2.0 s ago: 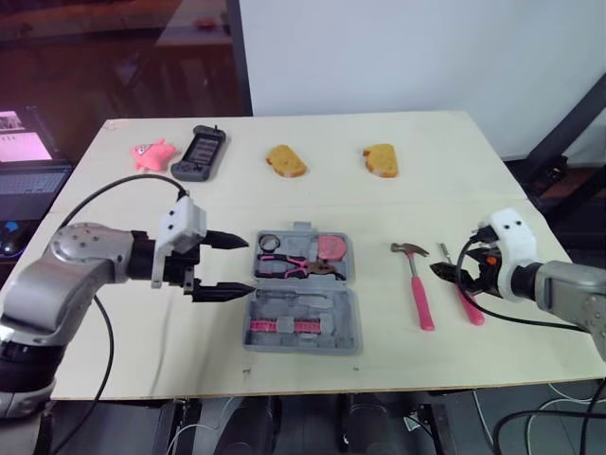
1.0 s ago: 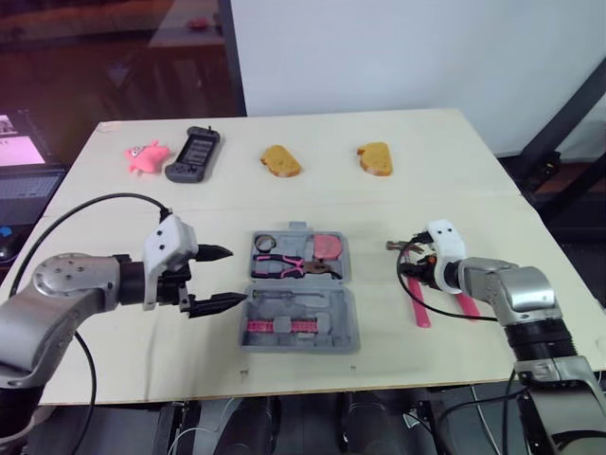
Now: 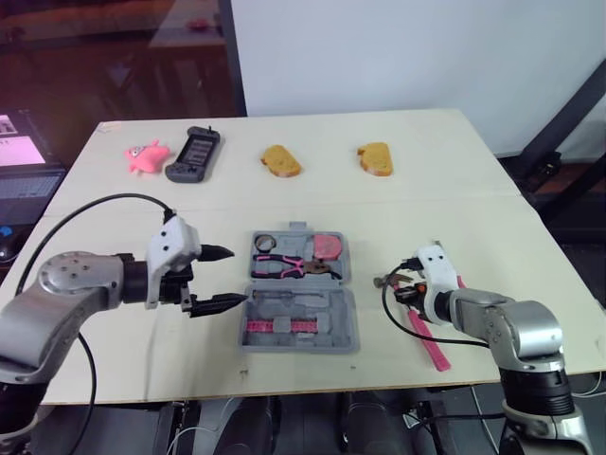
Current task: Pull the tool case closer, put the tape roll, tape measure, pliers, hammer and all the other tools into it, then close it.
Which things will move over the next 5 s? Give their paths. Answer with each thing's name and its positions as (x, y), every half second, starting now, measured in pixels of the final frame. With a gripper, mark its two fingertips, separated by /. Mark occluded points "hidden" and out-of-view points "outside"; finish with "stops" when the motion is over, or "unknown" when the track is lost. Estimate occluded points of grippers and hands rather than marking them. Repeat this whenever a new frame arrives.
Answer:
pink-handled hammer: (415, 319) (414, 319) (414, 319) (413, 319) (408, 319) (395, 321) (398, 307) (386, 283) (398, 262) (398, 279) (397, 279)
left gripper: (235, 254)/(249, 297) (230, 260)/(244, 302) (213, 276)/(233, 317) (212, 295)/(232, 337) (209, 295)/(230, 337) (206, 296)/(225, 338) (207, 288)/(226, 329) (208, 282)/(226, 322) (208, 280)/(226, 321) (210, 272)/(228, 315) (218, 268)/(234, 312)
right gripper: (394, 295)/(400, 291) (392, 273)/(414, 248) (397, 301)/(374, 260) (408, 297)/(376, 277) (400, 296)/(377, 285) (394, 295)/(390, 289) (401, 285)/(398, 280) (402, 285)/(401, 280) (408, 282)/(412, 278) (401, 299)/(407, 294) (406, 300)/(422, 291)

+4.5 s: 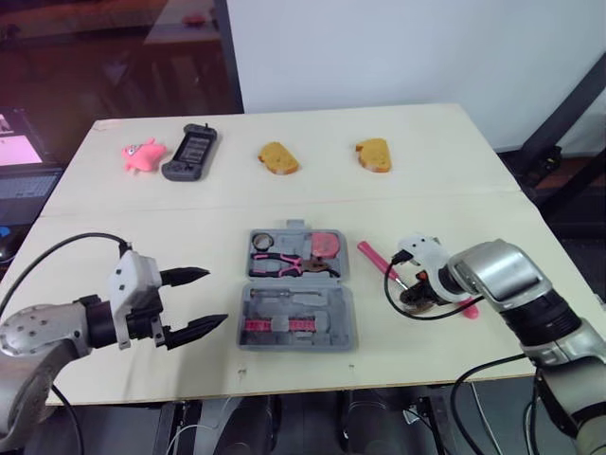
pink-handled hammer: (398, 279) (397, 279) (397, 280) (397, 280) (396, 280) (387, 274) (352, 259) (312, 296) (301, 300) (291, 304) (284, 308)
left gripper: (210, 272)/(228, 315) (218, 268)/(234, 312) (226, 264)/(240, 309) (232, 271)/(245, 322) (228, 264)/(243, 316) (215, 262)/(232, 309) (194, 263)/(216, 305) (187, 291)/(207, 338) (187, 298)/(205, 347) (187, 305)/(203, 355) (188, 308)/(203, 359)
right gripper: (401, 299)/(407, 294) (406, 300)/(422, 291) (412, 301)/(437, 287) (400, 294)/(419, 286) (400, 294)/(412, 287) (394, 284)/(398, 278) (367, 265)/(369, 257) (328, 298)/(328, 291) (319, 302)/(319, 295) (310, 307)/(310, 300) (303, 308)/(304, 297)

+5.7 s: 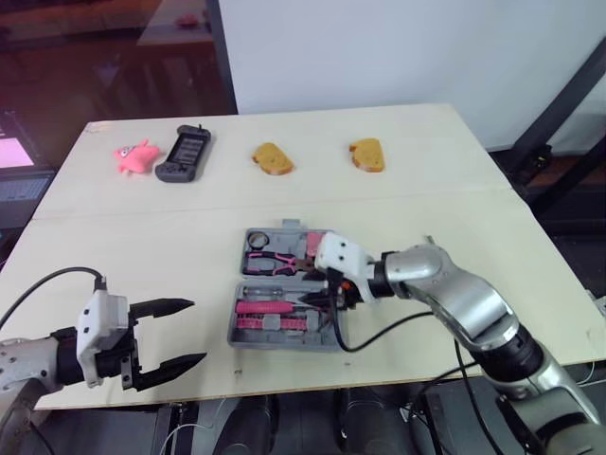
pink-handled hammer: (285, 309) (287, 308) (287, 309) (286, 310) (286, 315) (286, 315) (286, 314) (287, 313) (287, 313) (294, 313) (298, 313)
pink-handled screwdriver: (452, 279) (452, 279) (452, 280) (450, 280) (447, 286) (449, 285) (450, 284) (451, 284) (452, 284) (462, 289) (469, 292)
left gripper: (195, 302)/(207, 354) (194, 306)/(207, 357) (194, 309)/(206, 359) (193, 304)/(206, 355) (192, 306)/(205, 358) (188, 301)/(201, 351) (158, 293)/(176, 334) (89, 307)/(116, 339) (83, 298)/(110, 330) (173, 261)/(183, 303) (227, 252)/(229, 302)
right gripper: (297, 300)/(302, 278) (286, 295)/(287, 290) (280, 302)/(281, 298) (277, 306)/(278, 303) (277, 312)/(278, 309) (280, 300)/(281, 296) (345, 293)/(357, 272) (444, 305)/(473, 278) (471, 299)/(506, 277) (460, 299)/(496, 276) (456, 300)/(489, 281)

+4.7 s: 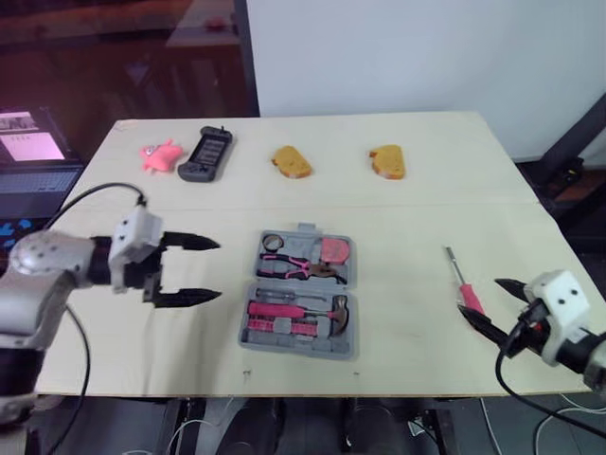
pink-handled screwdriver: (468, 292) (469, 292) (471, 291) (470, 289) (469, 288) (432, 297) (421, 299) (409, 301) (400, 302) stops
left gripper: (221, 246)/(223, 293) (232, 256)/(234, 308) (242, 267)/(245, 322) (244, 277)/(251, 335) (241, 277)/(249, 335) (241, 277)/(249, 335) (236, 278)/(245, 333) (231, 279)/(241, 332) (221, 283)/(234, 334) (197, 300)/(213, 352) (191, 312)/(211, 362)
right gripper: (457, 304)/(494, 281) (455, 297)/(485, 281) (452, 290)/(476, 281) (452, 287)/(469, 282) (455, 286)/(462, 282) (420, 294)/(426, 290) (413, 284)/(426, 272) (405, 274)/(426, 255) (404, 269)/(421, 243) (428, 289)/(393, 251) (410, 294)/(381, 285)

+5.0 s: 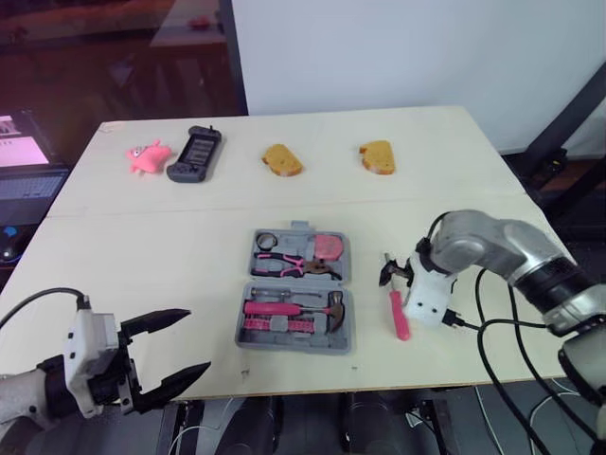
pink-handled screwdriver: (398, 300) (400, 301) (406, 288) (397, 291) (400, 293) (400, 294) (400, 295) (402, 295) (402, 295) (393, 257) (314, 291)
left gripper: (191, 312)/(211, 362) (190, 309)/(212, 360) (190, 306)/(211, 355) (198, 298)/(217, 348) (198, 288)/(217, 338) (204, 279)/(221, 330) (209, 272)/(224, 323) (207, 271)/(222, 322) (205, 273)/(221, 322) (196, 276)/(212, 324) (164, 297)/(181, 345)
right gripper: (410, 294)/(381, 285) (398, 298)/(391, 296) (405, 292)/(401, 288) (391, 291)/(395, 286) (384, 291)/(397, 286) (391, 286)/(413, 279) (394, 292)/(416, 283) (393, 292)/(411, 285) (394, 291)/(402, 286) (384, 257)/(388, 252) (309, 295)/(309, 288)

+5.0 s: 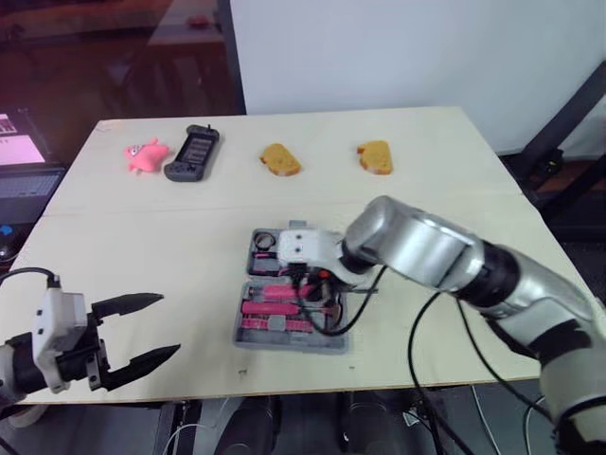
pink-handled screwdriver: (314, 291) (286, 330) (286, 331) (275, 336) (277, 338) stops
left gripper: (164, 297)/(181, 345) (156, 314)/(171, 366) (158, 319)/(174, 372) (158, 321)/(173, 374) (159, 315)/(174, 368) (165, 309)/(178, 361) (167, 310)/(178, 362) (166, 309)/(177, 359) (160, 298)/(177, 339) (184, 292)/(196, 318) (215, 287)/(220, 298)
right gripper: (309, 295)/(309, 288) (287, 335)/(285, 328) (283, 336)/(282, 328) (271, 340)/(271, 331) (252, 314)/(253, 306) (266, 305)/(267, 301) (256, 329)/(257, 325) (269, 337)/(270, 334) (305, 308)/(305, 304) (324, 298)/(324, 294) (338, 292)/(338, 289)

